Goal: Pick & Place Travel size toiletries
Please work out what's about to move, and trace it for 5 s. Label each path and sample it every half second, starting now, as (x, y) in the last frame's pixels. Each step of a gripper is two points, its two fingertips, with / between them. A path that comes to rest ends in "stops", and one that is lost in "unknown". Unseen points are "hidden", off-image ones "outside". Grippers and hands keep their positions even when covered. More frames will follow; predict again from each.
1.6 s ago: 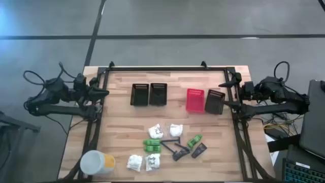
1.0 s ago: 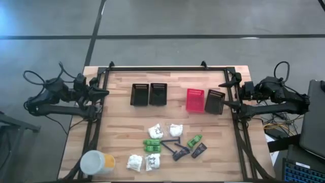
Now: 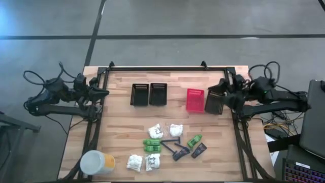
dark blue razor: (182, 147) (182, 147) (182, 147) (182, 147) (182, 147) hidden hidden hidden hidden (195, 106) (196, 100)
robot's right gripper: (214, 96)/(208, 88) (196, 118)/(196, 114) (183, 131)/(188, 127) (181, 148)/(186, 140) (178, 148)/(184, 139) (182, 148)/(187, 140) (185, 145)/(186, 142) (184, 145)/(184, 145) (185, 126)/(186, 126) (197, 98)/(198, 98) (194, 97)/(194, 97)

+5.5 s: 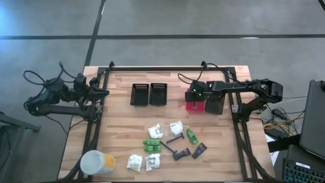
dark blue razor: (194, 103) hidden hidden hidden hidden hidden hidden hidden (190, 96) stops
red plastic basket: (195, 101) (193, 106) (191, 111) (190, 113) (190, 113) (190, 104) (190, 95) stops
robot's right gripper: (193, 100)/(194, 100) (190, 100)/(195, 99) (188, 127)/(188, 121) (184, 122)/(185, 117) (191, 128)/(190, 123) (193, 118)/(193, 118) (191, 105)/(191, 104) (187, 111)/(186, 103) (186, 137)/(183, 127) (181, 144)/(179, 137) (180, 144)/(178, 138)

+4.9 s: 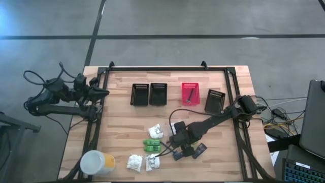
dark blue razor: (176, 139) (176, 139) hidden hidden (185, 107) (187, 96) (189, 95) (189, 95) (188, 95) hidden hidden
robot's left gripper: (117, 94)/(117, 95) (117, 94)/(117, 95) (117, 94)/(117, 95) (117, 94)/(117, 95) (117, 94)/(117, 95) (117, 94)/(117, 95) (117, 94)/(117, 95) (116, 91)/(116, 92) (115, 80)/(115, 80) (112, 73)/(112, 73) (119, 77)/(119, 77)
robot's right gripper: (181, 145)/(179, 138) (180, 143)/(178, 137) (179, 141)/(179, 139) (181, 137)/(181, 137) (184, 103)/(184, 103) (189, 94)/(190, 94) (184, 92)/(189, 92) (178, 95)/(184, 92) (177, 96)/(184, 93) (177, 99)/(183, 95) (177, 101)/(183, 95)

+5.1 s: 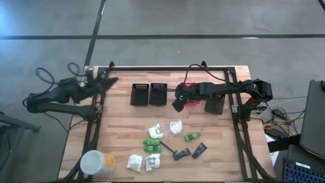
white plastic packet: (135, 163) (135, 163) (135, 163) (135, 163) (135, 163) (135, 164) (134, 164) (137, 144) (139, 103) (138, 91) (141, 87)
robot's left gripper: (125, 81)/(125, 81) (145, 104)/(148, 106) (138, 128)/(139, 132) (131, 147)/(130, 153) (135, 151)/(134, 159) (134, 157)/(132, 164) (133, 159)/(132, 161) (134, 152)/(134, 152) (134, 102)/(134, 102) (133, 94)/(133, 94) (138, 90)/(138, 90)
robot's right gripper: (177, 101)/(183, 95) (181, 103)/(186, 96) (180, 103)/(187, 95) (180, 103)/(187, 95) (180, 104)/(187, 96) (180, 104)/(187, 96) (180, 104)/(186, 96) (180, 102)/(186, 96) (181, 90)/(188, 85) stops

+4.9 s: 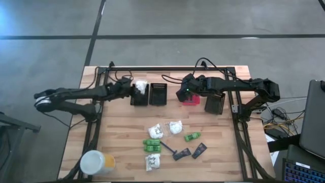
white plastic packet: (156, 132) (156, 132) (156, 132) (156, 132) (156, 132) (156, 132) (157, 130) (158, 129) (157, 113) (142, 93) (142, 91)
robot's left gripper: (137, 90)/(137, 90) (140, 89)/(140, 90) (137, 86)/(140, 87) (145, 100)/(147, 101) (146, 122)/(148, 124) (150, 127)/(153, 131) (151, 130)/(154, 134) (152, 133)/(153, 134) (154, 115)/(154, 115) (133, 91)/(133, 91) (137, 94)/(138, 95)
robot's right gripper: (182, 89)/(189, 85) (183, 90)/(189, 85) (182, 90)/(190, 85) (182, 91)/(190, 85) (182, 92)/(189, 86) (181, 95)/(189, 88) stops

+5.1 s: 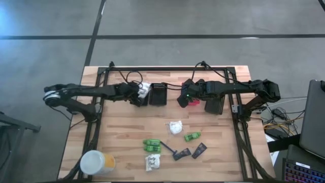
robot's left gripper: (138, 95)/(139, 95) (136, 93)/(139, 95) (133, 92)/(136, 94) (133, 90)/(137, 93) (138, 109)/(139, 112) (137, 112)/(138, 116) (138, 124)/(139, 127) (142, 149)/(144, 152) (148, 153)/(150, 157) stops
robot's right gripper: (182, 96)/(190, 89) (182, 95)/(189, 89) (182, 98)/(189, 91) (190, 120)/(191, 109) (186, 122)/(191, 113) (184, 121)/(192, 114) (186, 124)/(192, 116) (189, 131)/(192, 120) (189, 131)/(191, 119) stops

